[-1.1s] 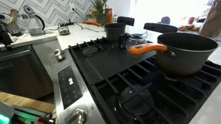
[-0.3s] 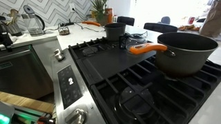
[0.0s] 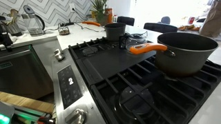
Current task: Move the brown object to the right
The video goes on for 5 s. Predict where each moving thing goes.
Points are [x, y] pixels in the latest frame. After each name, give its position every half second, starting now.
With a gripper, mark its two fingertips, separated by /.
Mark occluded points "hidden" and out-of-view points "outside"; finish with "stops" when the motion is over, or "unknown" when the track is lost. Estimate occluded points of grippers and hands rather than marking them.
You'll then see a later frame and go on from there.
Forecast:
gripper: [11, 52]/[0, 52] [20, 44]/[10, 43] [36, 31]/[29, 30] [44, 27]/[38, 26] [46, 26]/[41, 24] [55, 28]/[51, 25] [59, 29]/[57, 25] [63, 30]/[61, 27] [64, 30]/[64, 29] [65, 30]/[65, 29] [66, 31]/[65, 30]

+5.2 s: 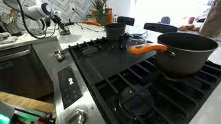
small brown wire basket: [64, 31] [68, 29] [71, 27] [74, 25] [75, 26] [82, 25] [88, 28] [91, 32] stops
gripper: [66, 32]/[66, 31] [66, 32]/[66, 31] [71, 28]/[71, 27] [72, 27]/[72, 26] [73, 27]/[73, 27] [80, 26]/[80, 26] [85, 29]/[86, 29] [88, 33]/[88, 33] [87, 33]/[89, 32] [83, 31]/[88, 28] [75, 25]/[78, 22]

